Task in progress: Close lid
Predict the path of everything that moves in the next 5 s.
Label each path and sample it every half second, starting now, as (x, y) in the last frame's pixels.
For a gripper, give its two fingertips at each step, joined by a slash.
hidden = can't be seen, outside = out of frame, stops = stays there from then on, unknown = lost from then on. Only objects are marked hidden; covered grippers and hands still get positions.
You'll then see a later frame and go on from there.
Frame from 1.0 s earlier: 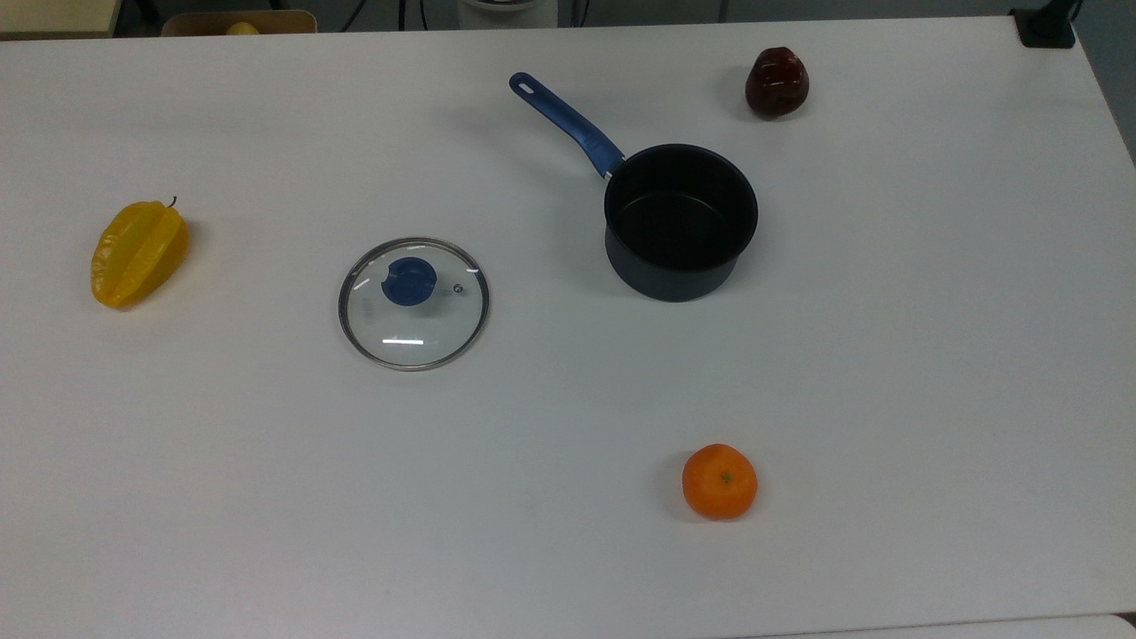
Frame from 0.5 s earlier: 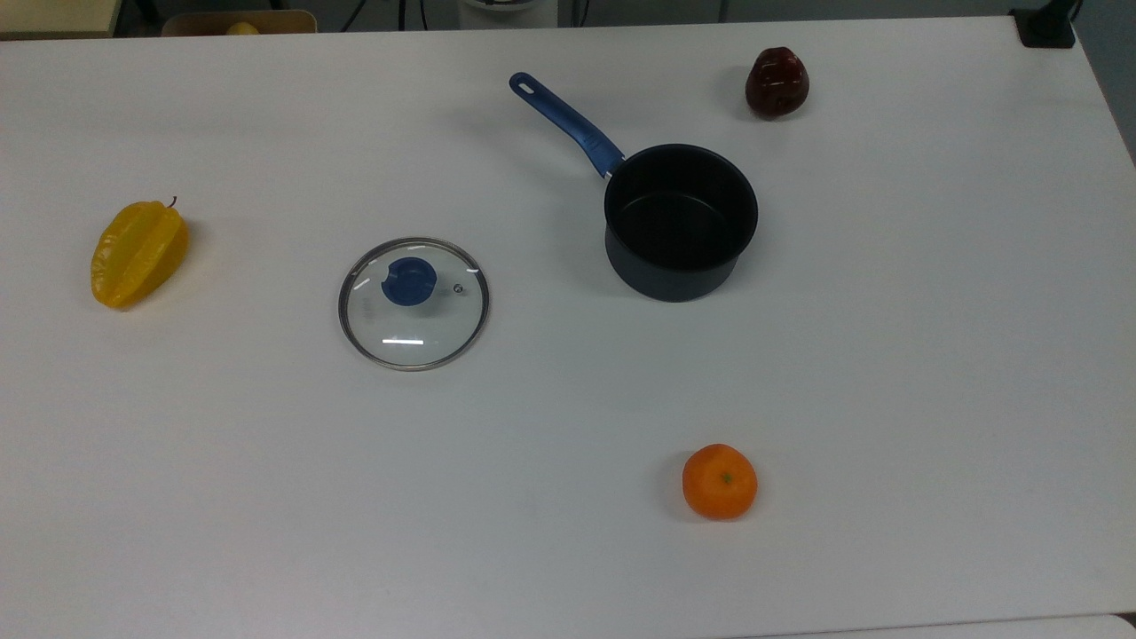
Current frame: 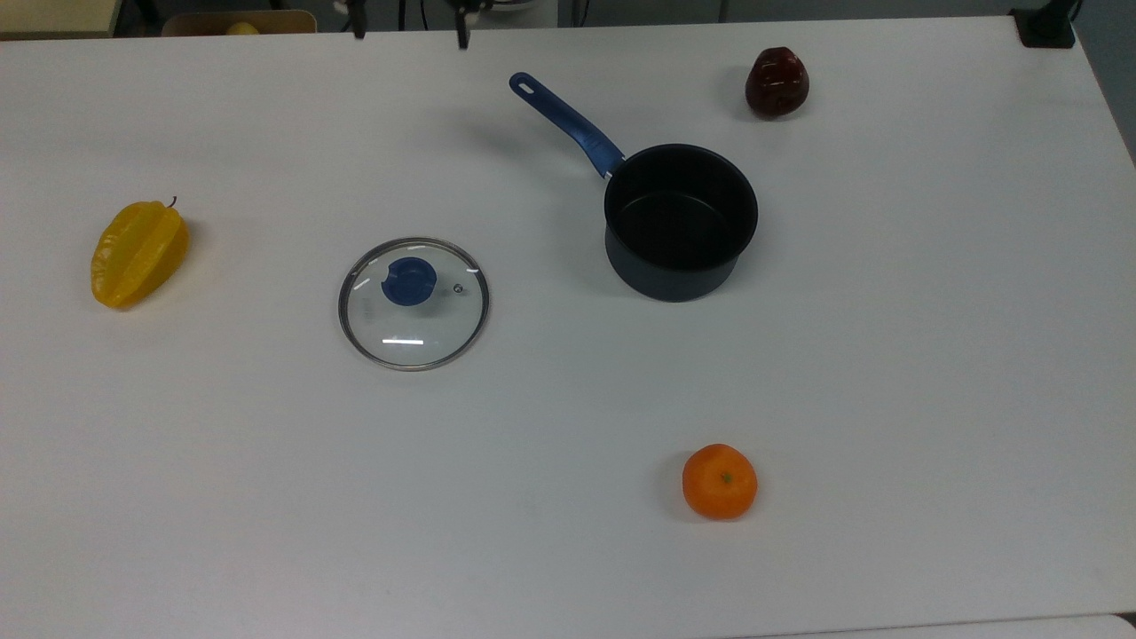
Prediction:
glass lid with blue knob: (414, 304) (414, 304) (414, 304) (414, 304) (411, 304) (405, 300) (424, 251) (604, 220) (674, 202) (686, 197) (688, 195)
gripper: (364, 38)/(457, 47) (353, 171)/(431, 190) (365, 255)/(438, 277) (374, 270)/(443, 293) (385, 281)/(430, 296) (378, 279)/(424, 294) (386, 226)/(436, 242) (575, 193)/(630, 201) (664, 175)/(717, 178) (663, 175)/(715, 178) (673, 172)/(724, 175)

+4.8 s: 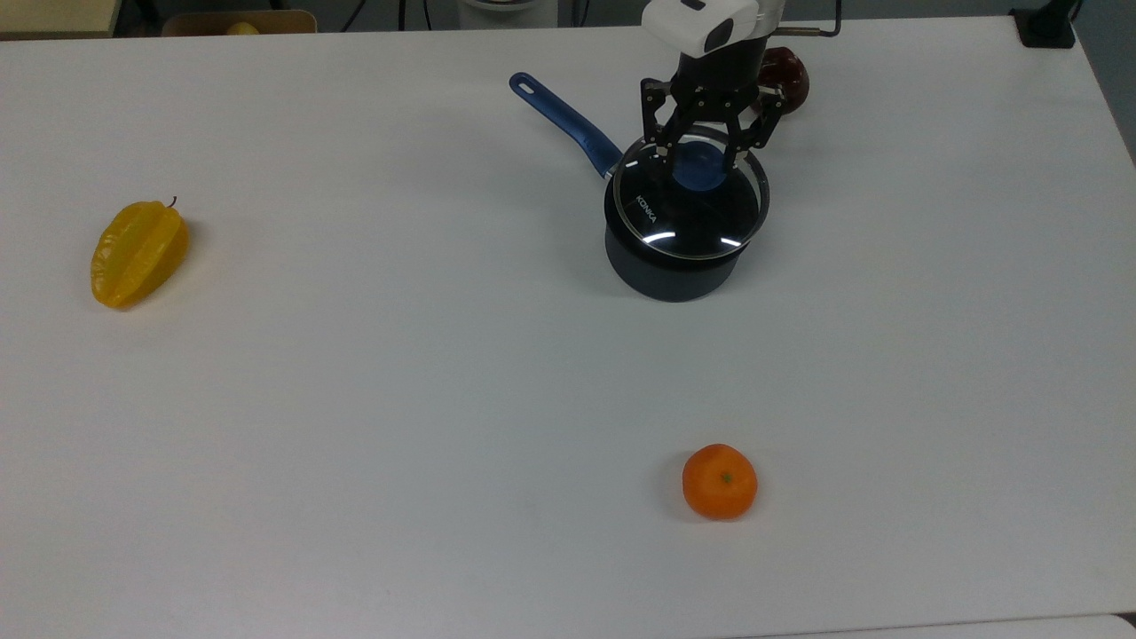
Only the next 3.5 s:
gripper: (672, 172)/(723, 175) (667, 177)/(718, 180) (662, 183)/(712, 186) (662, 184)/(712, 187) (651, 179)/(724, 186) (610, 172)/(692, 186) (543, 116)/(632, 125) (363, 36)/(460, 50)

